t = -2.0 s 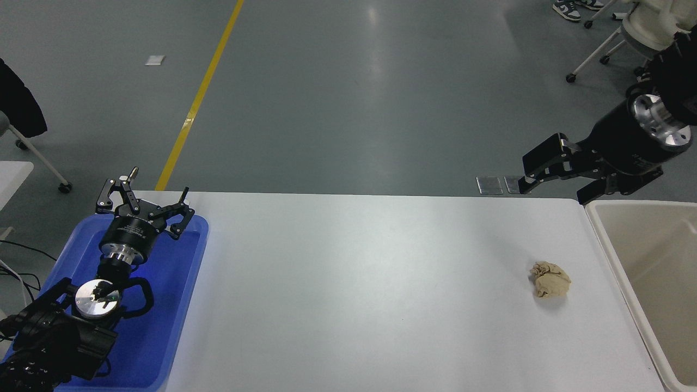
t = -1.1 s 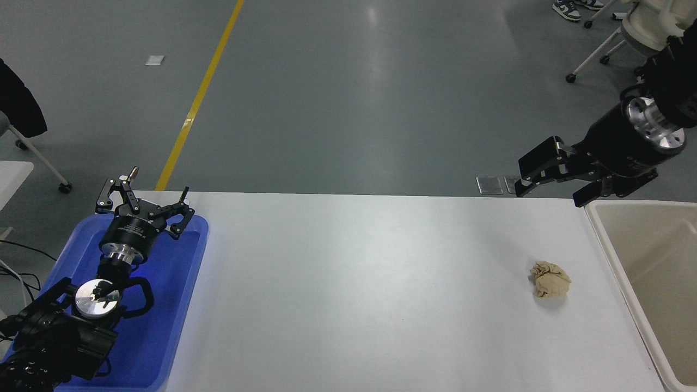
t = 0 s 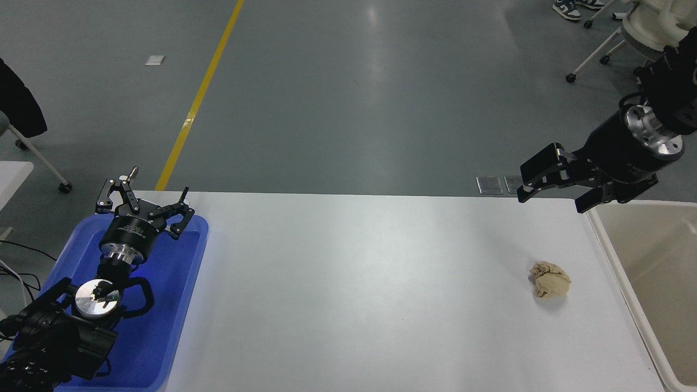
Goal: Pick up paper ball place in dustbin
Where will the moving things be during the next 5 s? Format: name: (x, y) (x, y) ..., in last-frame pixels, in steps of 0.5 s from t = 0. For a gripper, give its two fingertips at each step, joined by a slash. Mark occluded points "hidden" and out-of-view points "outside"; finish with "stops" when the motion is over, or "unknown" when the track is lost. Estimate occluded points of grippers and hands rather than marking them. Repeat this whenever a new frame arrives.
crumpled brown paper ball: (550, 280) (550, 280) (550, 280) (550, 280) (550, 280) (550, 280) (545, 279) (543, 257) (565, 199) (607, 134) (650, 88)
robot's right gripper: (523, 196)/(576, 206) (525, 173)/(579, 185) (548, 173)/(599, 181) (551, 209)/(598, 215) (543, 238)/(587, 247) (534, 259)/(575, 271) (539, 271)/(559, 277) (540, 265)/(540, 265) (564, 201)/(564, 201) (610, 133)/(610, 133) (645, 82)/(645, 82)

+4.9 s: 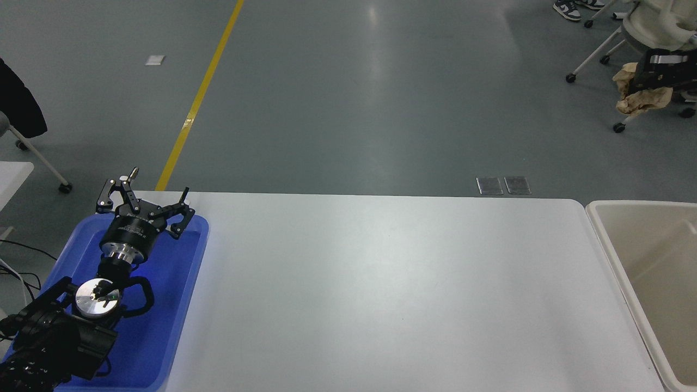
crumpled brown paper ball: (641, 89) (683, 85) hidden hidden hidden hidden hidden hidden hidden hidden hidden
robot's right gripper: (641, 88)/(641, 88) (685, 79)/(685, 79) outside outside outside outside (695, 275)/outside (679, 220)/outside (645, 147)/(642, 188) (618, 113)/(583, 150) (601, 132)/(557, 161)

